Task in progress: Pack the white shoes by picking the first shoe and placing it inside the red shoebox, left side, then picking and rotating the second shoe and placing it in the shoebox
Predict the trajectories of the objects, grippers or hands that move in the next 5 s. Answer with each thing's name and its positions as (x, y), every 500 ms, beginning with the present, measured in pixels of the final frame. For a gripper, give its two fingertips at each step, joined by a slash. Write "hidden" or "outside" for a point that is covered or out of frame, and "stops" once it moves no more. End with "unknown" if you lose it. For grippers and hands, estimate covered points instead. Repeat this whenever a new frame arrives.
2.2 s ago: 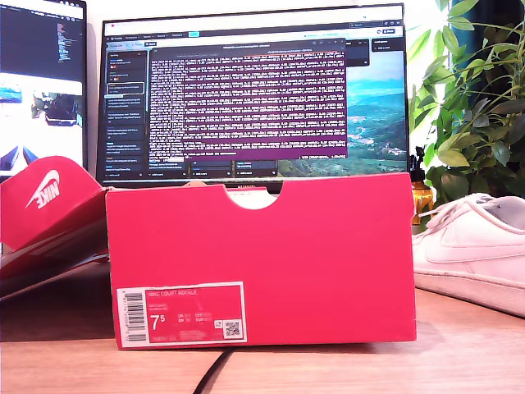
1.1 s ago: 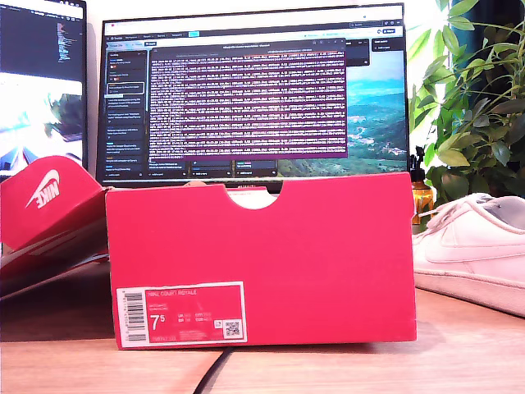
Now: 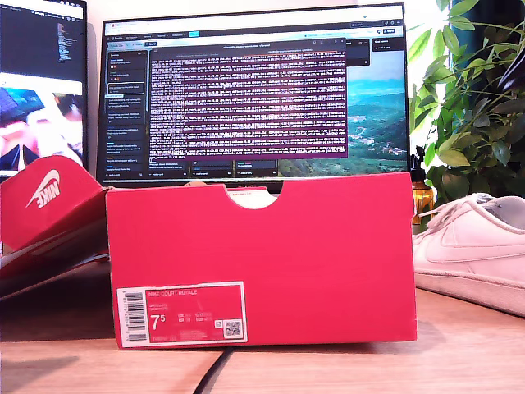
white sneaker: (481, 253) (481, 253) (481, 253) (481, 253) (481, 241) (481, 226) (471, 126) (382, 130) (271, 135) (254, 190) (238, 245)
left gripper: outside (49, 225)/(60, 215) (104, 242)/(108, 236) (113, 242)/(116, 237) (113, 242)/(116, 236) (113, 242)/(116, 236) (112, 243)/(116, 237) (112, 243)/(116, 237) (112, 243)/(116, 237) (110, 243)/(114, 238) (108, 244)/(112, 238)
right gripper: (500, 89)/(522, 92) (495, 128)/(522, 131) (499, 162)/(523, 166) (495, 214)/(523, 216) (474, 231)/(495, 228) (450, 238)/(459, 231) (431, 121)/(440, 121) (346, 115)/(356, 117) (240, 108)/(251, 112) (219, 148)/(242, 156) (198, 188)/(232, 200)

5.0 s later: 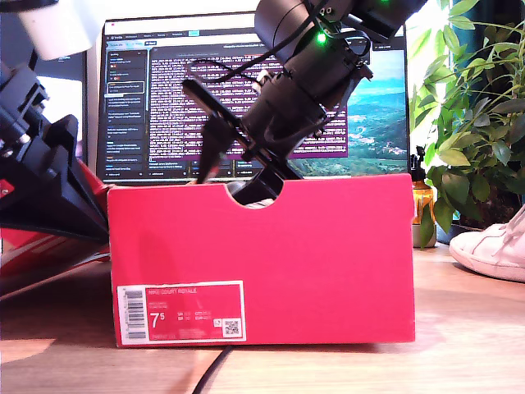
white sneaker: (502, 248) (502, 248) (502, 248) (502, 248) (502, 248) (502, 248) (502, 248) (491, 223) (465, 161) (438, 99) (394, 72)
right gripper: (198, 188)/(232, 200) (179, 126)/(210, 144) (270, 127)/(309, 138) (389, 144)/(437, 144) (472, 163)/(517, 154) outside outside outside outside outside (432, 41)/(440, 38)

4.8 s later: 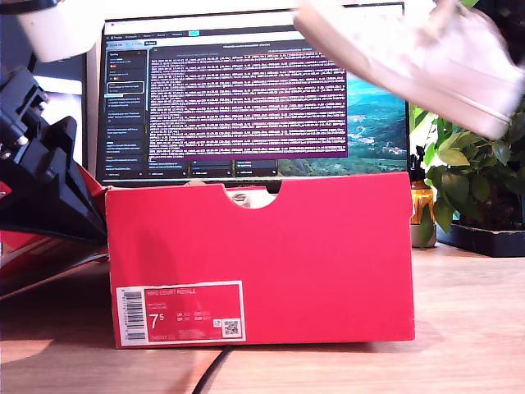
white sneaker: (422, 62) (352, 88) (323, 121) (332, 163) (331, 190) (324, 210) hidden hidden hidden hidden hidden
left gripper: (105, 245)/(109, 240) (105, 245)/(109, 240) (105, 245)/(109, 240) (106, 245)/(110, 240) (105, 246)/(109, 240) (104, 247)/(107, 241) (104, 247)/(107, 241) (104, 248)/(107, 242) (85, 258)/(90, 252) (49, 277)/(57, 271) (51, 143)/(58, 136)
right gripper: (463, 33)/(472, 30) (386, 53)/(393, 51) (349, 87)/(355, 85) (349, 133)/(355, 131) (341, 164)/(346, 161) (329, 181)/(334, 178) (332, 185)/(336, 180) (315, 151)/(320, 146) (315, 137)/(320, 133) (331, 142)/(336, 138) (348, 150)/(353, 145)

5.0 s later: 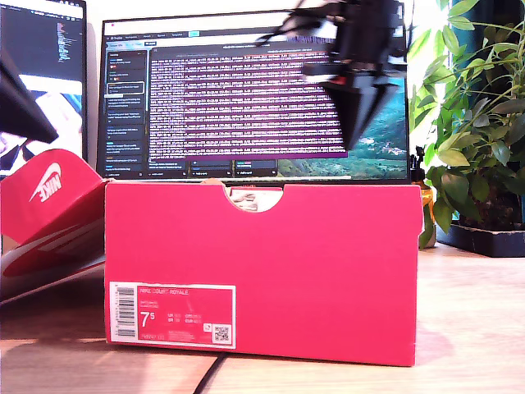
left gripper: (51, 143)/(58, 136) (56, 128)/(61, 123) (56, 124)/(61, 119) (55, 126)/(60, 121) outside outside outside outside outside outside outside
right gripper: (348, 150)/(353, 145) (403, 130)/(409, 125) (436, 134)/(441, 128) outside outside outside outside outside outside outside outside

